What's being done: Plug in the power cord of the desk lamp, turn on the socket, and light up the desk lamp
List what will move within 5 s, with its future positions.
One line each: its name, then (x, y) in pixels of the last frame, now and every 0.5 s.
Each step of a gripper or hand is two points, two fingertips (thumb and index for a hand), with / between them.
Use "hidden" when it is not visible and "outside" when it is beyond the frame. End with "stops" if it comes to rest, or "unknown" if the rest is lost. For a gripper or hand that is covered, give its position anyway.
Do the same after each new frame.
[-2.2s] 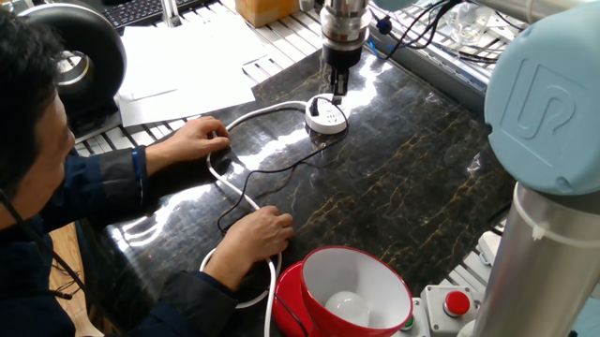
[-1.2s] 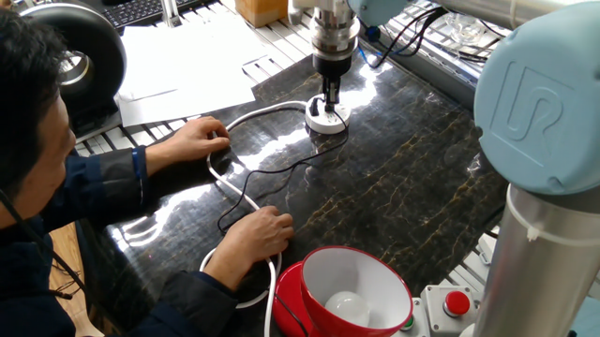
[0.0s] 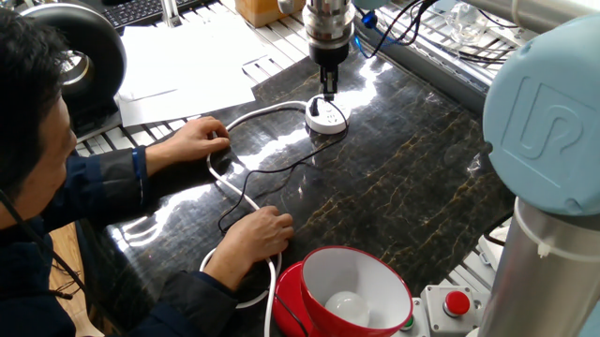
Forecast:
gripper: (330, 99)/(330, 99) (329, 94)/(329, 94) (340, 87)/(340, 86) (334, 86)/(334, 86) (325, 77)/(325, 76) (326, 83)/(326, 83) (326, 95)/(326, 94) (328, 101)/(328, 101) (326, 105)/(326, 104) stops

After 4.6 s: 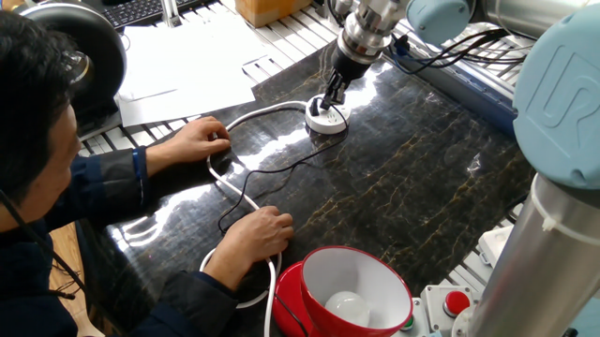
round white power socket: (327, 114) (327, 114) (328, 114) (331, 113) (335, 112) stops
gripper: (325, 108)/(325, 108) (325, 109)/(326, 109) (325, 110)/(325, 110) (335, 108)/(335, 108) (337, 107)/(337, 107) (335, 107)/(335, 107) (334, 108)/(334, 107) (334, 109)/(334, 109) (343, 106)/(343, 106) (341, 104)/(341, 103) (338, 104)/(338, 103)

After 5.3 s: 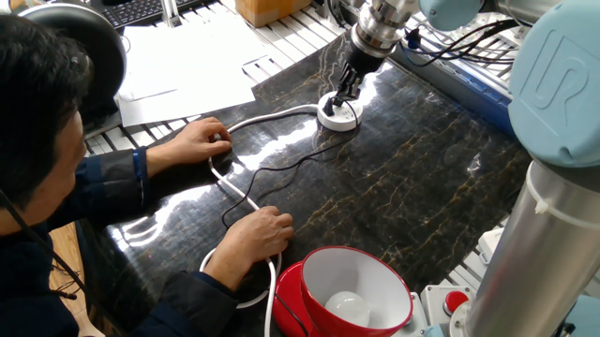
round white power socket: (339, 111) (344, 110) (346, 110) (345, 110) (338, 112) (327, 115) (320, 117) stops
red desk lamp: (344, 296) (344, 296) (344, 296) (344, 296) (344, 295) (344, 293) (348, 275) (361, 217) (364, 205) (389, 186) (387, 190)
hand on the left: (231, 145)/(231, 138) (231, 145)/(231, 138) (230, 146)/(230, 139) (230, 147)/(228, 139) (226, 154)/(222, 145) (219, 165)/(213, 154) (216, 171)/(209, 160) (217, 172)/(210, 160) stops
hand on the right: (260, 212)/(277, 210) (260, 212)/(277, 210) (259, 211)/(277, 209) (258, 211)/(276, 209) (270, 231)/(288, 234) (290, 264)/(308, 275) (309, 275)/(330, 288) (337, 231)/(359, 247) (361, 242)/(382, 258) (357, 223)/(400, 235) (354, 224)/(385, 232)
gripper: (337, 105)/(337, 105) (336, 107)/(336, 107) (353, 99)/(353, 99) (360, 87)/(360, 87) (367, 81)/(367, 81) (339, 107)/(339, 106) (332, 118)/(333, 118) (332, 114)/(333, 114) (334, 142)/(334, 142) (344, 162)/(344, 161) (356, 168)/(356, 167)

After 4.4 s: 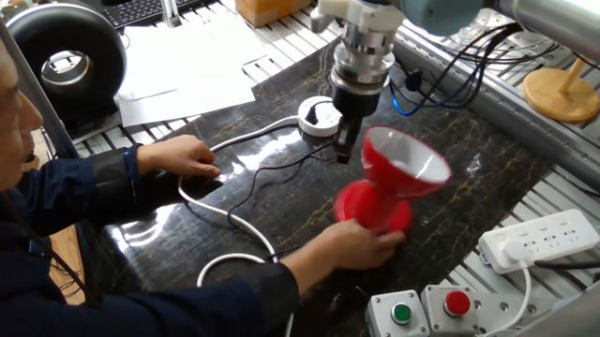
red desk lamp: (389, 185) (388, 190) (386, 194) (397, 186) (375, 192) (383, 188) (390, 185) (395, 182) stops
hand on the right: (358, 223)/(403, 236) (355, 224)/(388, 233) (352, 226)/(373, 229) (361, 221)/(381, 219) (339, 227)/(359, 225) (346, 224)/(366, 221) (353, 220)/(373, 217) (357, 218)/(377, 215) stops
gripper: (342, 161)/(342, 160) (355, 167)/(355, 167) (359, 175)/(359, 175) (351, 186)/(351, 185) (342, 193)/(342, 192) (335, 192)/(335, 192) (333, 192)/(333, 191) (330, 194)/(330, 193) (337, 183)/(337, 182) (357, 148)/(357, 148) (382, 111)/(382, 111)

